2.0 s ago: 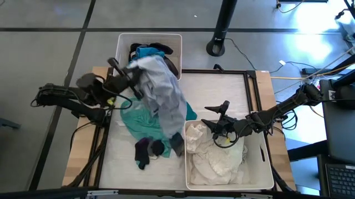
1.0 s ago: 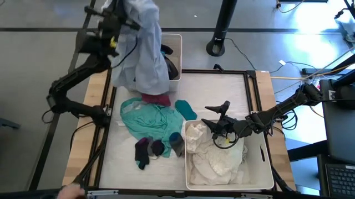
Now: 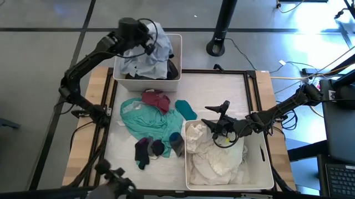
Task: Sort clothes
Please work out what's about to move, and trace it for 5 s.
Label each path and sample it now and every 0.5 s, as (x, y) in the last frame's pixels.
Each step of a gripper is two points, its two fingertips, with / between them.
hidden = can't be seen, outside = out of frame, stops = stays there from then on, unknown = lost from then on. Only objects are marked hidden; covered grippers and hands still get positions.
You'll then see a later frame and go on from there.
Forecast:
light blue shirt: (147, 54) (149, 58) (150, 61) stops
robot's left gripper: (148, 34)/(149, 35) (154, 64)/(154, 64) (155, 65)/(157, 67) (148, 47)/(152, 52) (150, 79)/(152, 86) (158, 107)/(159, 113) (155, 103)/(156, 109) (151, 102)/(153, 108) (151, 102)/(153, 108) (151, 102)/(152, 108) (152, 104)/(152, 104)

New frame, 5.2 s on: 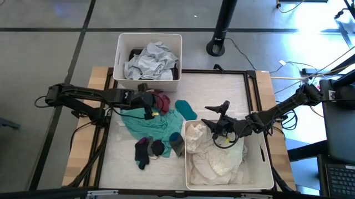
maroon garment: (158, 101) (158, 101) (158, 101) (158, 100) (162, 96) (163, 90) (157, 78) (150, 67) (145, 63) (144, 66) (143, 67)
robot's left gripper: (157, 99)/(157, 100) (157, 96)/(158, 98) (151, 101)/(152, 107) (154, 101)/(155, 105) (159, 100)/(159, 100) (156, 71)/(156, 71) (141, 41)/(141, 41) (140, 48)/(140, 48) (132, 46)/(139, 53) (148, 73)/(151, 82) (152, 106)/(153, 115)

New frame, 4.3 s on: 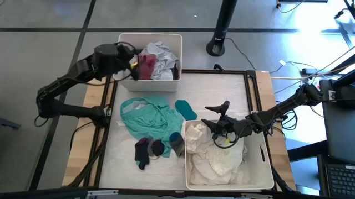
turquoise shorts: (152, 122) (152, 122) (152, 122) (152, 122) (154, 121) (156, 120) (162, 116) (164, 93) (155, 60) (150, 48) (151, 58)
gray sock with blue toe: (151, 146) (151, 146) (151, 146) (151, 146) (151, 146) (152, 145) (151, 141) (149, 127) stops
crumpled black sock: (158, 148) (158, 148) (158, 148) (158, 148) (158, 147) (158, 146) (159, 143) (162, 126) (160, 122) stops
black sock with purple toe: (142, 153) (142, 153) (142, 153) (142, 153) (142, 152) (142, 150) (143, 147) (145, 142) stops
robot's left gripper: (138, 52)/(144, 60) (153, 97)/(153, 105) (148, 106)/(151, 114) (150, 103)/(152, 111) (151, 109)/(152, 113) (154, 110)/(154, 110) (159, 102)/(159, 103) (155, 79)/(155, 80) (136, 34)/(137, 35) (137, 24)/(138, 25) (143, 57)/(145, 60)

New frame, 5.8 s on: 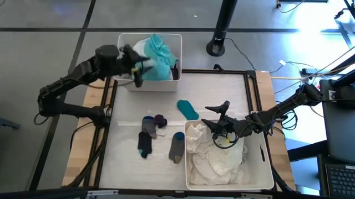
teal sock: (187, 110) (187, 110) (187, 110) (188, 110) (187, 110) (182, 106) (162, 74) (144, 62) stops
robot's left gripper: (150, 58)/(152, 65) (156, 83)/(157, 90) (170, 105)/(171, 112) (180, 102)/(182, 107) (180, 106)/(181, 108) (177, 101)/(177, 101) (155, 69)/(155, 69) (139, 62)/(139, 62) (138, 63)/(140, 65) (136, 58)/(141, 62) (153, 92)/(154, 99)

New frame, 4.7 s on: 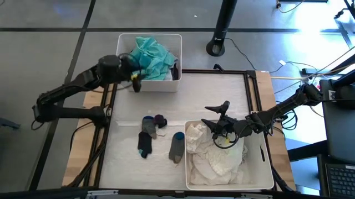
gray sock with blue toe: (149, 127) (149, 127) (149, 127) (150, 127) (157, 108) (146, 86) (130, 62) stops
robot's left gripper: (145, 67)/(149, 73) (153, 107)/(153, 113) (148, 122)/(148, 128) (148, 129)/(148, 129) (157, 110)/(157, 110) (137, 54)/(137, 54) (125, 50)/(128, 52) (146, 66)/(149, 73) (158, 108)/(157, 114) (159, 117)/(159, 123) (160, 120)/(160, 120)

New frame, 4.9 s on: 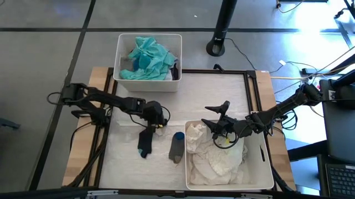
crumpled black sock: (160, 122) (164, 90) (145, 50) (147, 55) stops
black sock with purple toe: (145, 142) (145, 142) (145, 142) (145, 142) (145, 142) (145, 142) (146, 141) (155, 118) (163, 76) (163, 63) (161, 71)
robot's left gripper: (159, 121)/(159, 121) (161, 90)/(161, 91) (142, 51)/(142, 51) (141, 53)/(145, 58) (149, 113)/(148, 119) (143, 127)/(144, 132) (147, 129)/(147, 132) (158, 122)/(158, 122) (156, 65)/(157, 66) (157, 50)/(160, 52) (154, 56)/(160, 63)

